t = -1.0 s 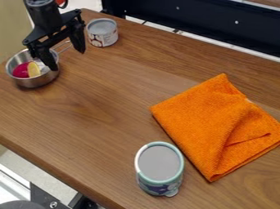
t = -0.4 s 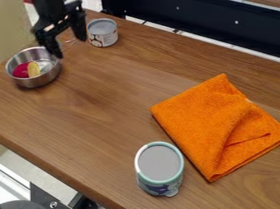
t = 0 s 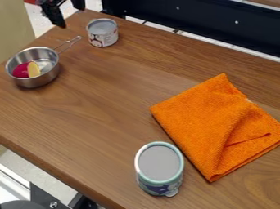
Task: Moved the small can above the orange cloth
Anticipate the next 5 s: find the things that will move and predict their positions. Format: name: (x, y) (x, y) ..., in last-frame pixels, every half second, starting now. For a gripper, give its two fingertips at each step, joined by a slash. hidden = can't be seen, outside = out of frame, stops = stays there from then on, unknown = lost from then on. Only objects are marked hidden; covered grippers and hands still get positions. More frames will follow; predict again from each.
small mushroom can: (102, 33) (102, 33) (102, 33) (102, 33) (102, 33) (106, 33) (109, 33) (122, 39) (141, 45) (164, 49) (181, 51)
black robot gripper: (64, 27)/(83, 10) (72, 19)/(87, 1) (73, 17)/(87, 1) (75, 19)/(89, 4) (77, 22)/(91, 6) (83, 27)/(96, 12) (89, 32)/(102, 18) (103, 40)/(115, 25) (121, 48)/(133, 32) (143, 51)/(153, 34) (160, 54)/(170, 37)

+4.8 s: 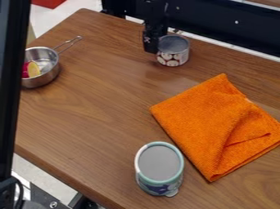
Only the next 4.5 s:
small mushroom can: (173, 51) (194, 53) (213, 56) (227, 60) (231, 61) stops
black robot gripper: (152, 53)/(162, 36) (173, 55)/(182, 38) (192, 58)/(199, 41) (205, 63)/(212, 45) (209, 55)/(216, 38) (176, 42)/(184, 26) (129, 34)/(142, 17) (107, 39)/(127, 22) (88, 46)/(111, 29) (71, 57)/(96, 40)

